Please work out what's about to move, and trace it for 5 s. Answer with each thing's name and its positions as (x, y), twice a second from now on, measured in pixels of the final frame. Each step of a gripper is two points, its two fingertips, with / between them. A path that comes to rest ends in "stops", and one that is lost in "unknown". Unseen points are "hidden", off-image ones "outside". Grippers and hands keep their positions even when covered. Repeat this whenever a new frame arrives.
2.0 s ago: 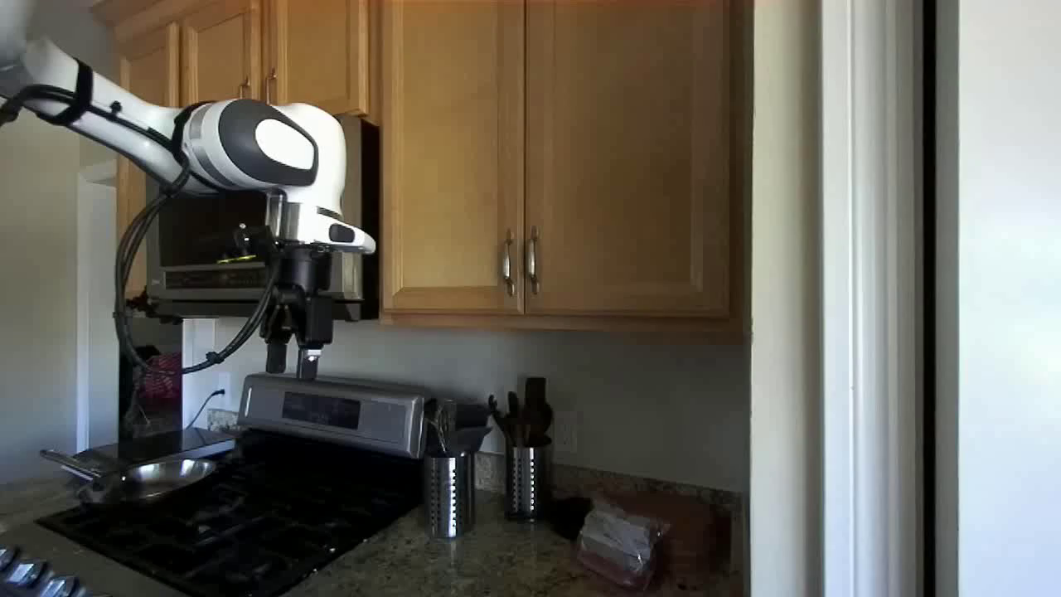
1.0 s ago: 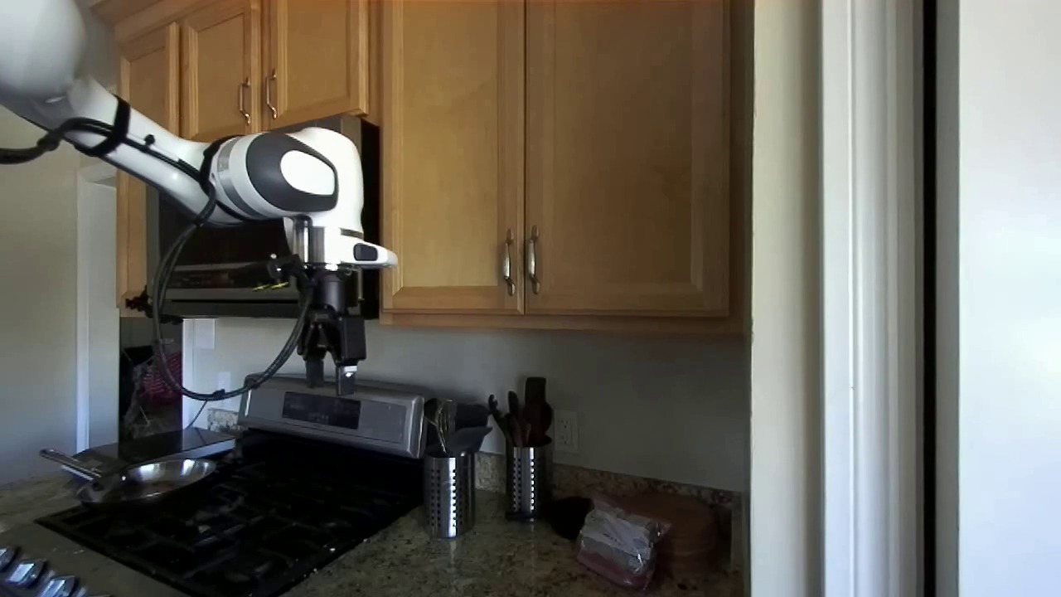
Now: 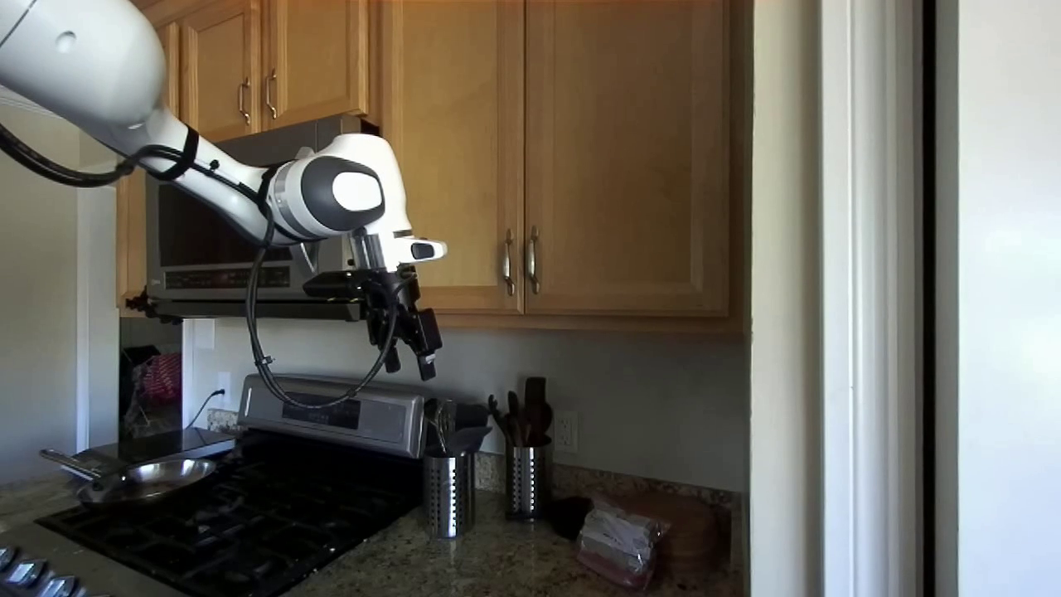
wooden cabinet door: (453, 156) (453, 156) (453, 156) (453, 156) (453, 156) (453, 156) (453, 156) (450, 156) (439, 156) (420, 156) (381, 156)
gripper: (430, 378)/(397, 372) (441, 361)/(407, 356) (474, 312)/(435, 313) (504, 298)/(467, 301) (517, 289)/(489, 291) (524, 268)/(503, 271) (515, 269)/(507, 270) (510, 269)/(503, 270) (486, 266)/(479, 267) (448, 263)/(441, 265) (369, 260)/(362, 262)

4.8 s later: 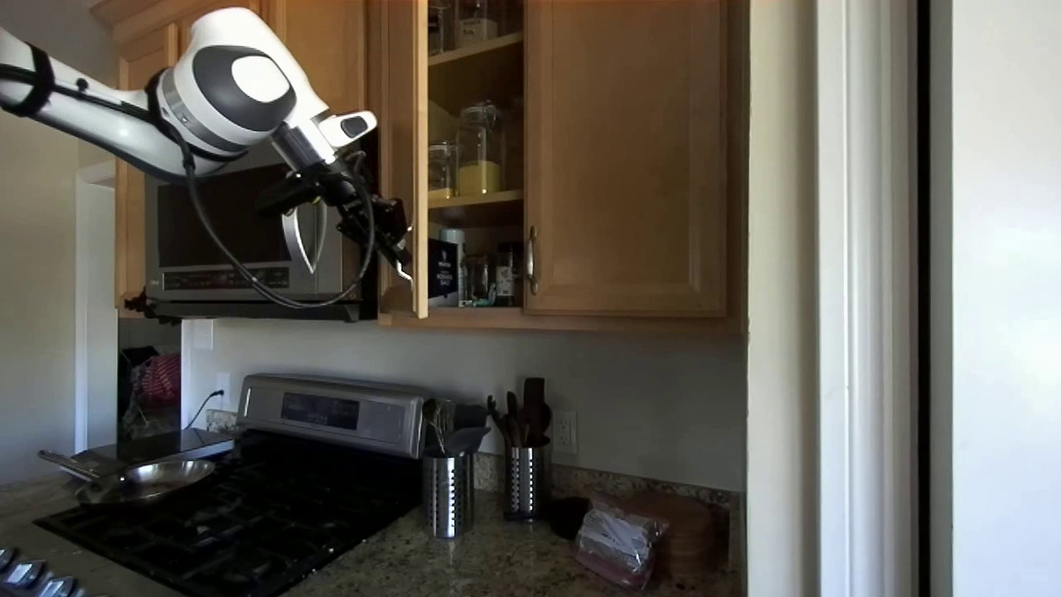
wooden cabinet door: (404, 156) (347, 156) (340, 156) (338, 156) (338, 156) (332, 156) (326, 156) (317, 156) (304, 156) (293, 156) (292, 156)
gripper: (409, 261)/(403, 263) (301, 261)/(289, 264) (286, 285)/(248, 292) (295, 298)/(246, 310) (353, 301)/(319, 313) (397, 320)/(386, 323) (372, 311)/(370, 312) (333, 301)/(330, 302) (329, 301)/(326, 301) (361, 302)/(343, 304) (417, 299)/(382, 303)

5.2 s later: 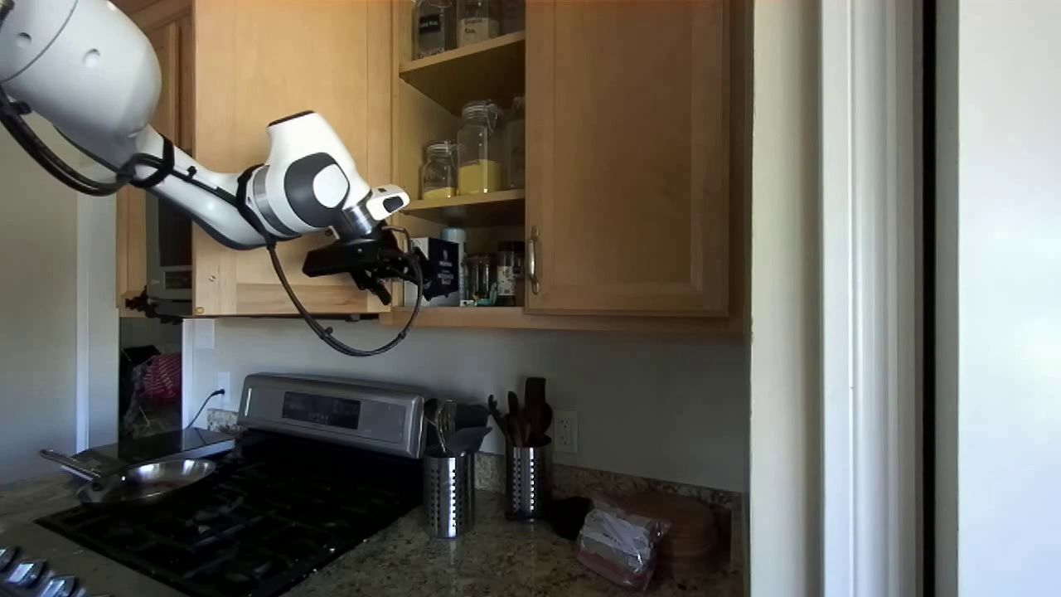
small teal and yellow packet: (479, 298) (479, 298) (479, 298) (479, 298) (479, 298) (479, 298) (479, 298) (479, 297) (463, 295) (452, 292) (444, 290)
gripper: (430, 297)/(391, 302) (436, 296)/(398, 301) (437, 297)/(398, 301) (462, 289)/(425, 293) (489, 295)/(453, 298) (504, 291)/(469, 294) (508, 300)/(486, 302) (501, 301)/(497, 301) (478, 292)/(475, 292) (466, 280)/(463, 280) (457, 274)/(454, 274)

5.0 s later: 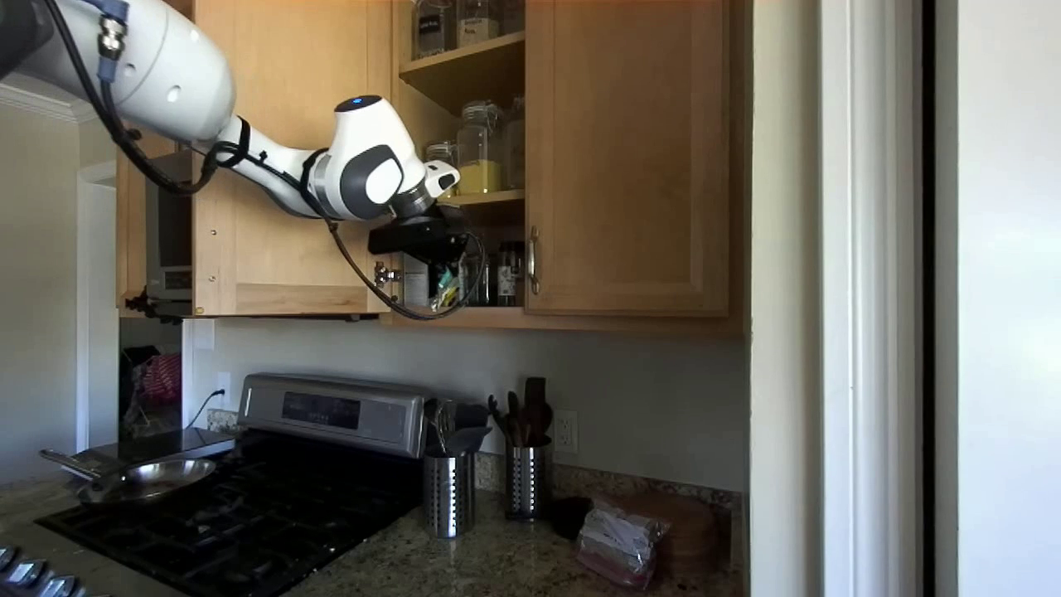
small teal and yellow packet: (444, 290) (435, 300) (418, 339) (409, 378) (405, 422) (417, 466) (433, 505) (434, 529) (429, 550) (429, 562) (434, 565)
gripper: (457, 274)/(454, 274) (446, 279)/(444, 280) (430, 322)/(428, 322) (424, 359)/(422, 359) (419, 404)/(417, 404) (432, 446)/(429, 446) (448, 489)/(446, 489) (447, 512)/(445, 511) (441, 533)/(439, 533) (442, 545)/(440, 545) (453, 545)/(443, 544)

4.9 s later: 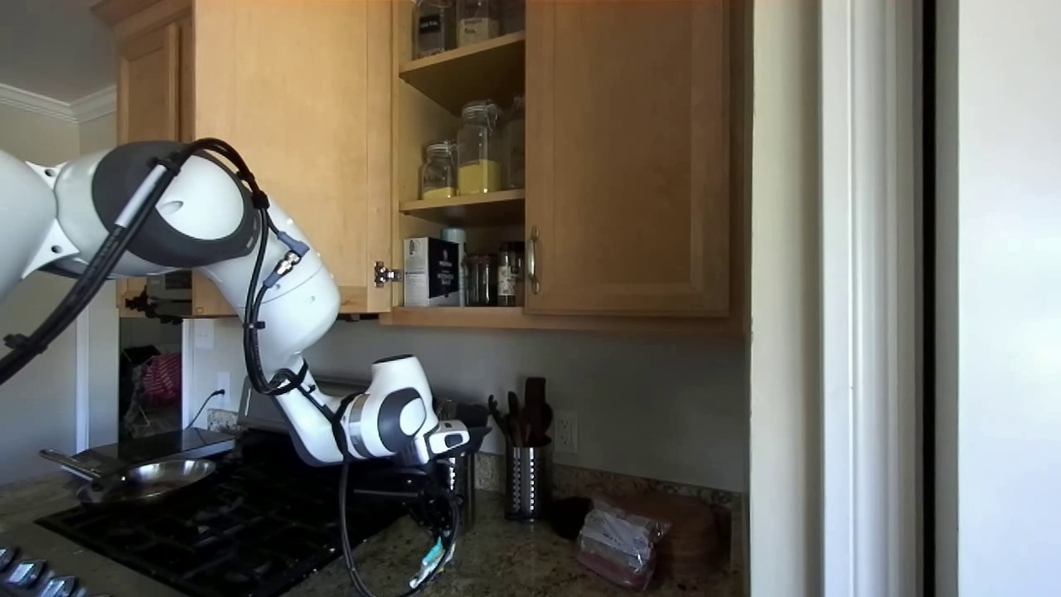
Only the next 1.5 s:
gripper: (448, 546)/(443, 545) (466, 543)/(442, 541) (466, 499)/(429, 497) (456, 434)/(418, 435)

